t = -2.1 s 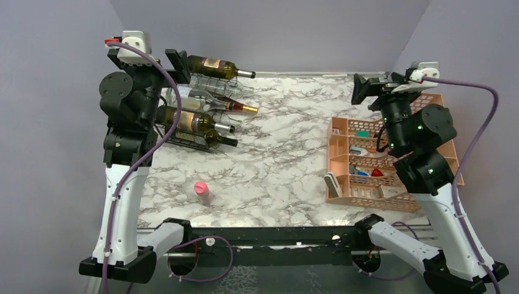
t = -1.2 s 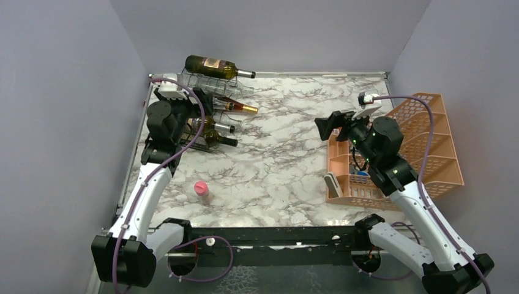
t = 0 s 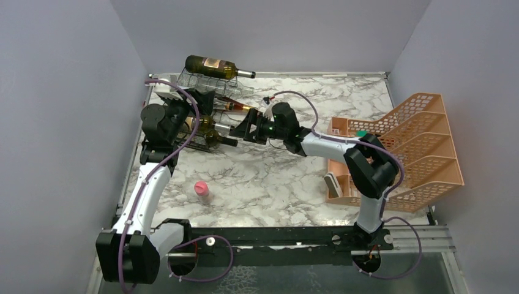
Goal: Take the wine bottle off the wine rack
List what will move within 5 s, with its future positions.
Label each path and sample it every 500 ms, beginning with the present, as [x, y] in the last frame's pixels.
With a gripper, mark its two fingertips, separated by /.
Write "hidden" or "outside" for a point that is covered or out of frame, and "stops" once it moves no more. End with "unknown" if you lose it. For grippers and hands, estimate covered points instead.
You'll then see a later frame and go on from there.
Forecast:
green wine bottle with tan label: [193, 122] [193, 122] [193, 122] [193, 122] [195, 121] [202, 120] [223, 124] [267, 120] [298, 113] [318, 105] [318, 94]
robot's left gripper: [191, 89]/[214, 90] [193, 88]/[215, 90] [192, 87]/[213, 89] [186, 87]/[207, 87] [183, 87]/[204, 86] [181, 87]/[201, 85] [178, 86]/[200, 86] stops
robot's right gripper: [231, 133]/[244, 138] [218, 131]/[227, 138] [216, 126]/[221, 134] [216, 123]/[219, 130] [217, 123]/[218, 127] [225, 123]/[226, 127] [245, 120]/[246, 124] [297, 116]/[299, 120] [318, 115]/[322, 119] [331, 94]/[338, 96] [322, 78]/[329, 78]

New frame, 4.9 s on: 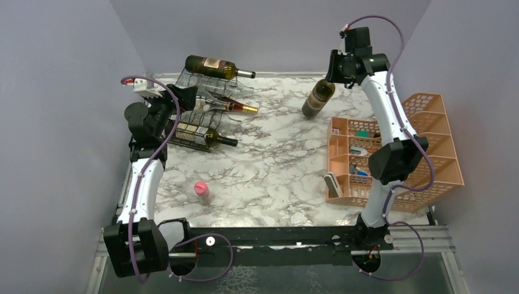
green wine bottle with tan label: [320, 95] [308, 92] [307, 89] [306, 85] [305, 83] [305, 96] [304, 103] [307, 124] [301, 124] [297, 121] [307, 103]
robot's right gripper: [326, 80]/[333, 81] [312, 78]/[318, 77] [310, 76]/[317, 75] [305, 77]/[317, 75] [299, 79]/[320, 76] [295, 79]/[315, 79] [299, 89]/[318, 90] [301, 116]/[317, 117] [294, 99]/[313, 100] [292, 103]/[301, 103] [301, 82]/[306, 83]

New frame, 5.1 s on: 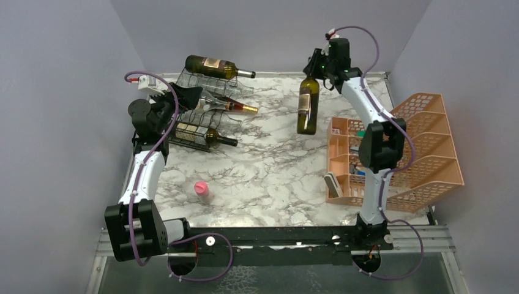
green wine bottle with tan label: [308, 101] [310, 93] [310, 83] stops
robot's left gripper: [186, 90]/[201, 87] [186, 90]/[201, 87] [187, 91]/[201, 88] [193, 96]/[205, 92] [192, 94]/[205, 91] [189, 91]/[203, 89] [189, 90]/[203, 88] [182, 90]/[198, 89] [173, 89]/[191, 88] stops
robot's right gripper: [304, 72]/[309, 73] [311, 59]/[317, 58] [309, 54]/[315, 53] [310, 56]/[316, 55] [306, 57]/[329, 52] [286, 97]/[306, 94] [256, 140]/[269, 142] [220, 127]/[228, 131] [215, 104]/[220, 112] [215, 103]/[219, 111] [216, 99]/[219, 107]

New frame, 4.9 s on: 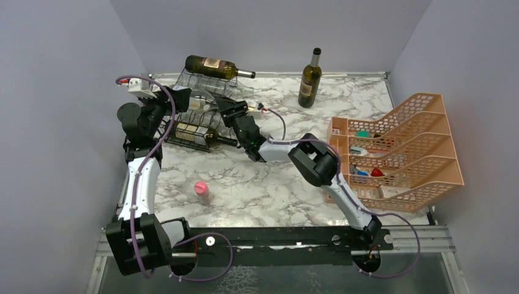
clear bottle with white label: [195, 99] [195, 99] [199, 100] [213, 103] [230, 111] [274, 116] [301, 117] [310, 102] stops
robot's left gripper: [171, 89]/[189, 88] [172, 89]/[190, 88] [171, 89]/[189, 88] [171, 89]/[189, 88] [171, 89]/[189, 88] [176, 89]/[194, 88] [181, 89]/[198, 89] [185, 91]/[201, 90] stops
robot's right gripper: [216, 100]/[219, 107] [216, 99]/[217, 104] [222, 101]/[223, 106] [238, 103]/[238, 109] [257, 109]/[257, 114] [307, 106]/[308, 112] [312, 100]/[319, 102] [314, 80]/[322, 80] [312, 84]/[320, 83] stops

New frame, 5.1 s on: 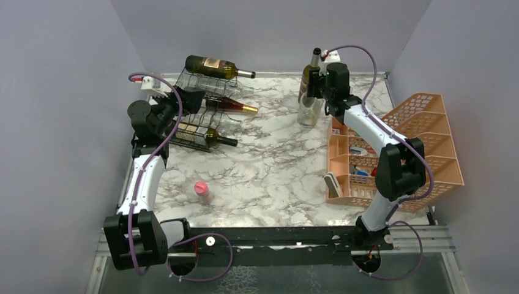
plain clear glass bottle: [214, 85] [214, 85] [214, 85] [214, 85] [214, 85] [214, 85] [214, 85] [214, 85] [214, 86] [213, 89] [216, 96]
robot's right gripper: [308, 85]/[323, 84] [310, 82]/[333, 83] [267, 146]/[283, 146] [229, 128]/[243, 131] [217, 101]/[228, 109] [220, 90]/[230, 101] [224, 86]/[230, 96] [225, 84]/[229, 91] [226, 86]/[229, 92] [222, 83]/[226, 88] [227, 87]/[231, 91]

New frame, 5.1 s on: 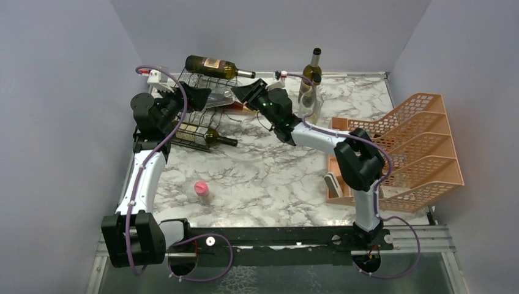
plain clear glass bottle: [217, 98] [253, 125] [296, 134] [311, 125] [311, 121] stops
robot's left gripper: [194, 87]/[209, 88] [193, 87]/[209, 88] [193, 87]/[209, 88] [194, 88]/[209, 88] [194, 88]/[210, 89] [195, 89]/[210, 89] [200, 90]/[215, 91] [205, 94]/[220, 94] [193, 99]/[210, 95] stops
robot's right gripper: [232, 89]/[236, 92] [272, 94]/[277, 96] [304, 107]/[312, 107] [317, 99]/[324, 99] [313, 98]/[320, 97] [308, 96]/[333, 95] [306, 115]/[328, 109] [265, 151]/[280, 137] [245, 127]/[263, 110] [239, 93]/[250, 75] [242, 82]/[251, 64]

